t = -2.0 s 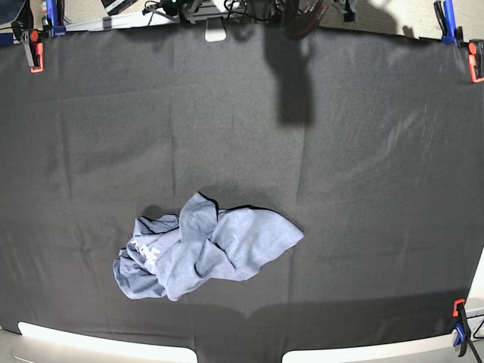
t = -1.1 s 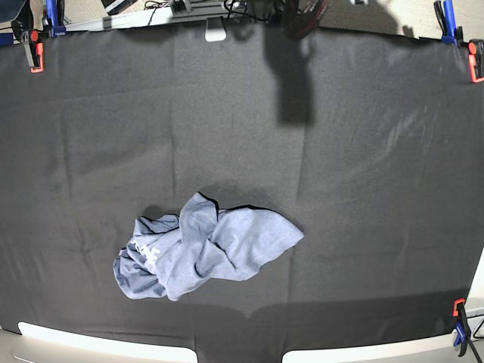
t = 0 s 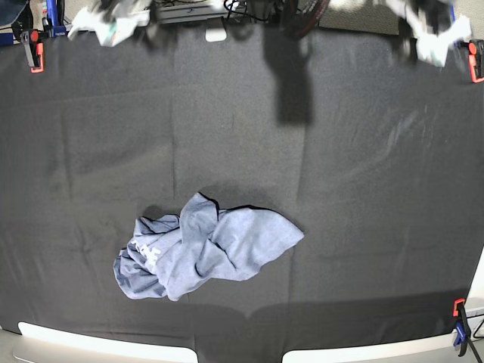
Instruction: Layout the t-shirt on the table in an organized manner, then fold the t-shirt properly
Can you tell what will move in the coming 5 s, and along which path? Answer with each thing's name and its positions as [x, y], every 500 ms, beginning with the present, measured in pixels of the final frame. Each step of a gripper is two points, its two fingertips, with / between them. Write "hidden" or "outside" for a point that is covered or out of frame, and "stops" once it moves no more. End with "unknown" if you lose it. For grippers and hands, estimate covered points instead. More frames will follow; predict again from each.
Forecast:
blue t-shirt: [203, 248] [203, 248] [203, 248] [202, 247] [200, 241] [192, 221] [179, 199] [167, 181] [154, 164] [150, 157] [152, 157]
robot's left gripper: [418, 69]/[407, 65] [421, 145]/[409, 141] [402, 165]/[390, 162] [396, 175]/[385, 173] [396, 177]/[385, 175] [396, 177]/[385, 175] [396, 178]/[385, 176] [371, 193]/[360, 189] [296, 219]/[281, 209] [208, 235]/[195, 225] [235, 217]/[235, 217]
robot's right gripper: [160, 39]/[152, 44] [159, 137]/[134, 147] [172, 196]/[148, 203] [198, 230]/[177, 234] [175, 234]/[174, 234] [113, 174]/[112, 174] [91, 102]/[90, 102] [36, 53]/[35, 53] [35, 60]/[34, 60] stops

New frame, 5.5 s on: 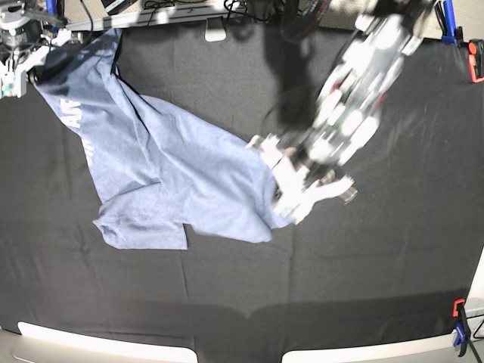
blue t-shirt: [154, 157] [154, 157] [154, 157] [160, 155] [186, 142] [200, 124] stops
robot's left gripper: [286, 199]/[286, 199] [286, 205]/[274, 200] [258, 215]/[242, 208] [254, 213]/[253, 212] [342, 156]/[341, 156] [358, 117]/[357, 117] [382, 160]/[354, 150] [352, 167]/[330, 158] [357, 158]/[357, 158] [372, 151]/[358, 145] [333, 118]/[332, 118]
robot's right gripper: [39, 77]/[38, 77] [48, 78]/[48, 78] [49, 76]/[48, 76] [49, 77]/[48, 77] [52, 82]/[52, 82] [53, 91]/[52, 91] [60, 92]/[59, 92] stops

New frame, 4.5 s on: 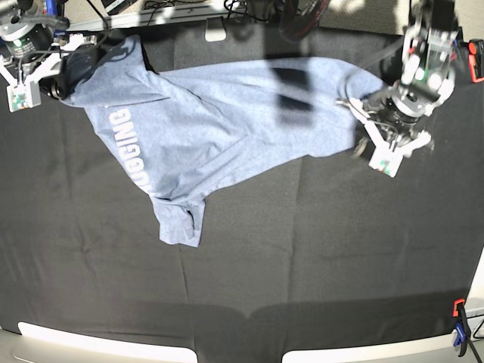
blue t-shirt: [200, 123] [199, 122] [217, 133] [241, 147] [254, 187] [264, 236] [271, 264] [270, 253] stops
robot's left gripper: [373, 155]/[359, 148] [334, 118]/[333, 118] [354, 139]/[354, 139] [424, 184]/[423, 183] [434, 250]/[434, 250] [401, 325]/[400, 325] [409, 348]/[392, 353] [419, 267]/[404, 270] [392, 201]/[374, 203] [368, 190]/[350, 194] [366, 202]/[347, 205]
robot's right gripper: [60, 89]/[60, 90] [60, 89]/[60, 89] [61, 89]/[60, 89] [51, 141]/[50, 141] [103, 241]/[103, 241] [111, 333]/[110, 333] [123, 356]/[100, 353] [128, 306]/[105, 306] [121, 243]/[97, 245] [107, 227]/[82, 228] [104, 228]/[80, 229]

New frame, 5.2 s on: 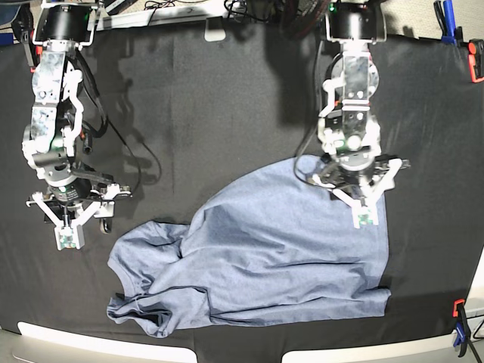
blue t-shirt: [270, 253] [270, 253] [271, 256] [271, 258] [273, 260] [273, 260] [267, 255] [251, 241] [237, 198] [233, 175] [234, 169]
robot's left gripper: [371, 199]/[352, 202] [359, 189]/[340, 192] [365, 184]/[365, 184] [372, 180]/[371, 180] [382, 180]/[381, 180] [382, 180]/[381, 180] [382, 182]/[381, 182] [392, 176]/[391, 175] [420, 142]/[419, 142] [424, 108]/[423, 107] [425, 112]/[424, 111]
robot's right gripper: [104, 228]/[80, 229] [104, 228]/[80, 229] [106, 226]/[81, 227] [126, 226]/[102, 219] [146, 231]/[124, 221] [159, 239]/[140, 230] [140, 226]/[139, 225] [87, 179]/[86, 179] [31, 124]/[30, 125] [50, 113]/[29, 115] [94, 72]/[73, 81]

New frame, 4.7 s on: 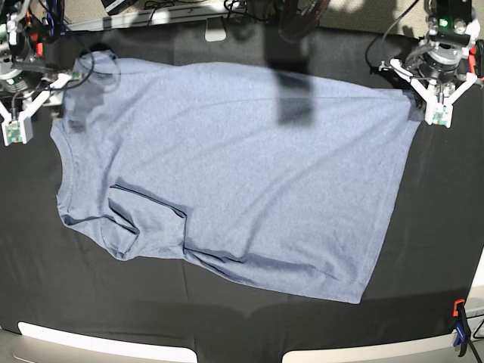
blue t-shirt: [234, 169] [234, 169] [234, 169] [235, 175] [236, 189] [237, 196] [237, 199] [237, 199] [237, 199] [237, 199] [237, 176]
robot's left gripper: [424, 111]/[424, 111] [425, 112]/[425, 112] [425, 114]/[425, 114] [425, 114]/[425, 114] [425, 115]/[425, 115] [419, 164]/[418, 164] [420, 167]/[419, 167] [420, 167]/[419, 167] [420, 167]/[419, 167] [420, 167]/[419, 167] [430, 140]/[429, 140]
robot's right gripper: [58, 110]/[37, 112] [110, 67]/[91, 83] [135, 44]/[120, 62] [123, 78]/[118, 84] [121, 136]/[121, 136] [133, 192]/[114, 202] [140, 137]/[119, 147] [118, 114]/[98, 113] [133, 133]/[115, 130] [126, 125]/[126, 125] [82, 53]/[81, 53]

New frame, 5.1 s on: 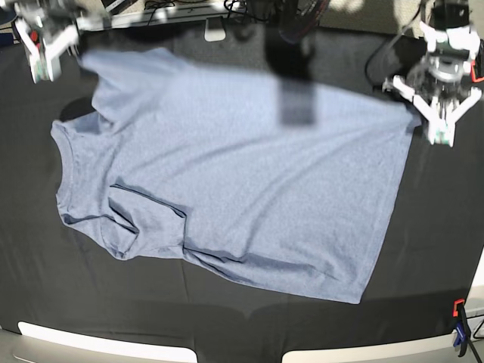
blue t-shirt: [237, 171] [237, 157] [237, 157] [237, 157] [237, 157] [237, 157] [237, 157] [236, 158] [236, 159] stops
robot's left gripper: [431, 126]/[430, 126] [433, 106]/[432, 106] [452, 111]/[427, 105] [430, 136]/[404, 129] [430, 160]/[403, 154] [419, 159]/[391, 156] stops
robot's right gripper: [77, 39]/[76, 39] [79, 8]/[78, 8] [85, 8]/[68, 12] [67, 98]/[49, 103] [101, 167]/[86, 178] [133, 191]/[123, 203] [135, 176]/[128, 188] [130, 172]/[123, 184] [126, 175]/[121, 184] [121, 199]/[116, 205] [127, 195]/[121, 205]

